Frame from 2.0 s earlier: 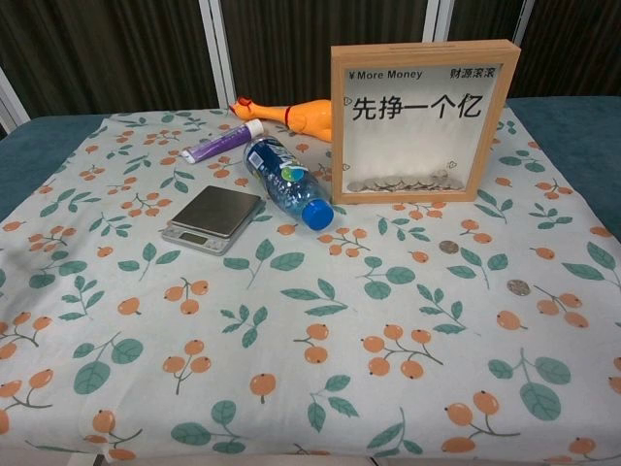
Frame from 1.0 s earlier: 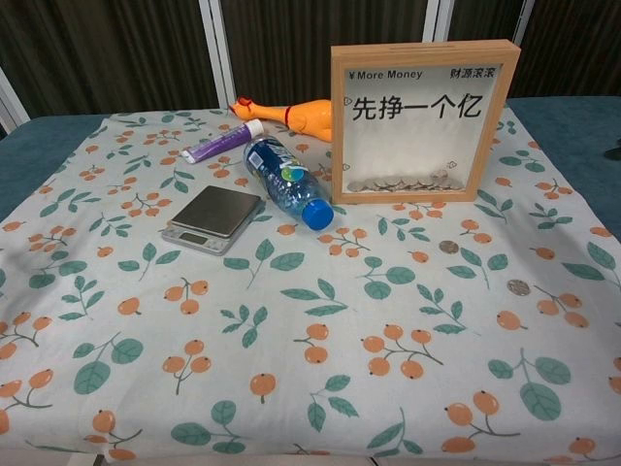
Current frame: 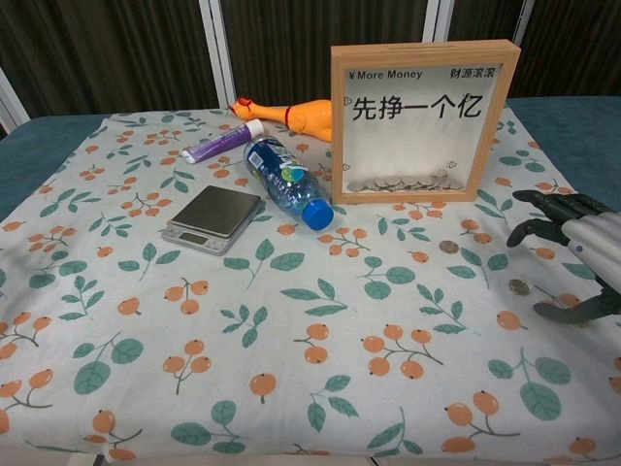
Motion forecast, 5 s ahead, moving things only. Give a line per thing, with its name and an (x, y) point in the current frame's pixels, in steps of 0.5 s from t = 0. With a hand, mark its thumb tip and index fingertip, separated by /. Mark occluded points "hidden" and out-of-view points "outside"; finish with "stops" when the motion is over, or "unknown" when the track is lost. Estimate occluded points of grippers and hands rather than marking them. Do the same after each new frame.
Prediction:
silver coin: (518, 287) (518, 287) (518, 287) (518, 287) (519, 288) (518, 287) (511, 286) (511, 286) (511, 282) (512, 277) (514, 211)
five-fingered robot hand: (535, 307)/(508, 245) (533, 305)/(521, 266) (530, 300)/(519, 274) (527, 298)/(513, 282) (520, 293)/(512, 287) (516, 292)/(510, 284) (507, 290)/(505, 282) (507, 292)/(502, 274) (508, 286)/(505, 272) (511, 276)/(509, 271) (515, 209)/(515, 203)

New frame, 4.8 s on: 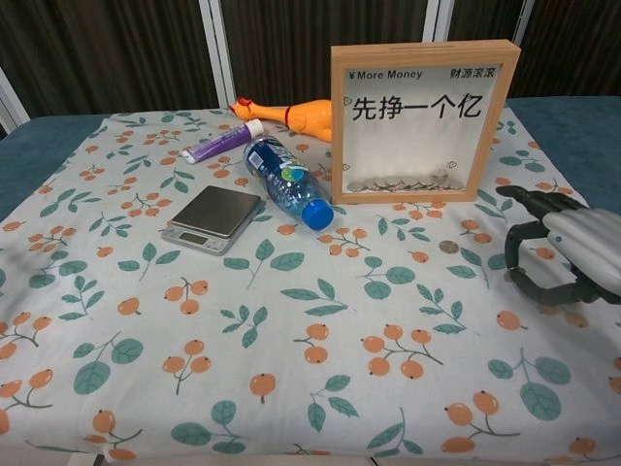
silver coin: (514, 274) (513, 116) (472, 67) (438, 29) (436, 39) (441, 125) (444, 181) stops
five-fingered robot hand: (512, 272)/(512, 268) (518, 114)/(519, 107) (474, 61)/(475, 55) (438, 21)/(439, 15) (436, 32)/(437, 25) (450, 17)/(447, 12) (527, 95)/(510, 21) (548, 216)/(516, 112) (497, 259)/(467, 183) (465, 262)/(447, 218) (458, 259)/(446, 238)

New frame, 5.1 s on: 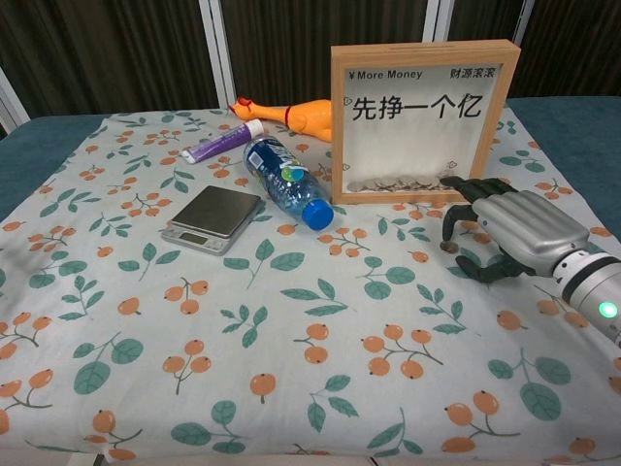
silver coin: (448, 247) (448, 247) (453, 248) (457, 250) (458, 251) (457, 252) (457, 251) (455, 245) (453, 196) hidden (467, 7)
five-fingered robot hand: (457, 258)/(446, 240) (456, 254)/(444, 246) (455, 252)/(448, 247) (456, 254)/(454, 248) (454, 256)/(450, 247) (453, 258)/(448, 244) (455, 257)/(455, 243) (453, 245)/(453, 239) (452, 198)/(452, 191) outside (468, 2)/(469, 0)

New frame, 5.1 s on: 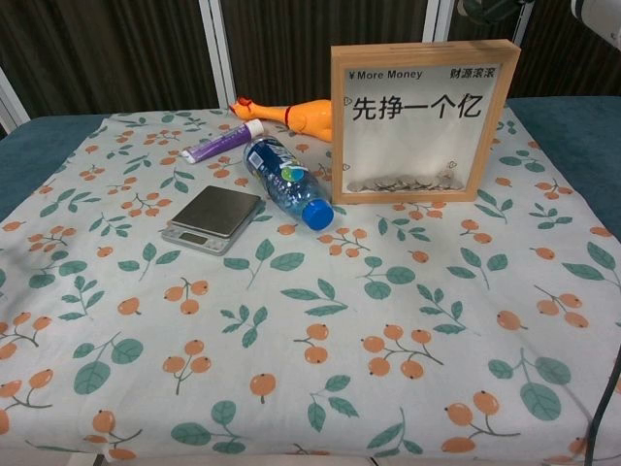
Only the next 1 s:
silver coin: (467, 7) (446, 32) (436, 41)
five-fingered robot hand: (468, 2)/(469, 0) (446, 26)/(448, 19) (437, 34)/(438, 27)

